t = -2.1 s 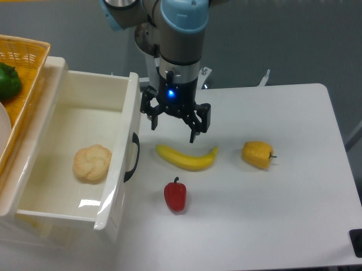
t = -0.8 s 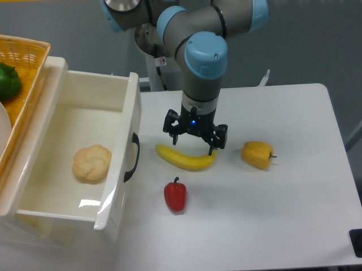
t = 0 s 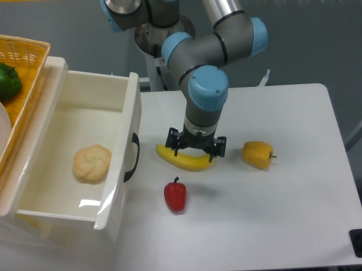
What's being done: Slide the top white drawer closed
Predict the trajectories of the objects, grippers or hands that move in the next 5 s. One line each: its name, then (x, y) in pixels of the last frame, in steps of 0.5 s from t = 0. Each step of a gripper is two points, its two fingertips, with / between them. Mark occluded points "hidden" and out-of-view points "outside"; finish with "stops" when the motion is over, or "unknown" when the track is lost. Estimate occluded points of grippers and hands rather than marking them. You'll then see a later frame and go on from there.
white drawer with black handle: (81, 151) (81, 151) (81, 151) (81, 151) (81, 151) (80, 151) (77, 151) (75, 151) (71, 150) (67, 150) (62, 149)
round bread roll: (92, 163) (92, 163) (92, 163) (92, 163) (92, 163) (90, 163) (86, 163) (82, 163) (74, 162) (66, 161) (58, 160)
gripper: (210, 158)/(178, 153) (200, 167)/(169, 162) (193, 173)/(163, 168) (186, 175)/(155, 170) (180, 176)/(149, 170) (177, 176)/(146, 170) (174, 177)/(143, 170) (170, 177)/(139, 170) (163, 177)/(132, 170) (154, 177)/(123, 169) (145, 177)/(114, 168)

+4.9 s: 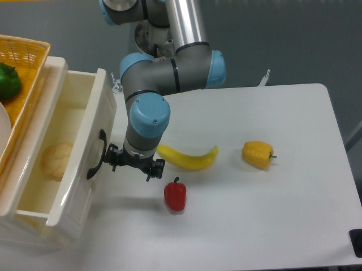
white drawer with black handle: (63, 149) (59, 148) (57, 148) (55, 147) (53, 147) (53, 147) (50, 146) stops
round bread roll: (60, 160) (51, 160) (46, 159) hidden hidden hidden hidden hidden hidden hidden hidden
gripper: (148, 177)/(117, 168) (138, 178)/(108, 168) (133, 179)/(102, 168) (128, 179)/(97, 167) (123, 178)/(93, 166) (122, 178)/(92, 166) (118, 177)/(88, 165) (123, 179)/(92, 166) (151, 183)/(120, 171) (187, 178)/(157, 166) (215, 167)/(187, 151)

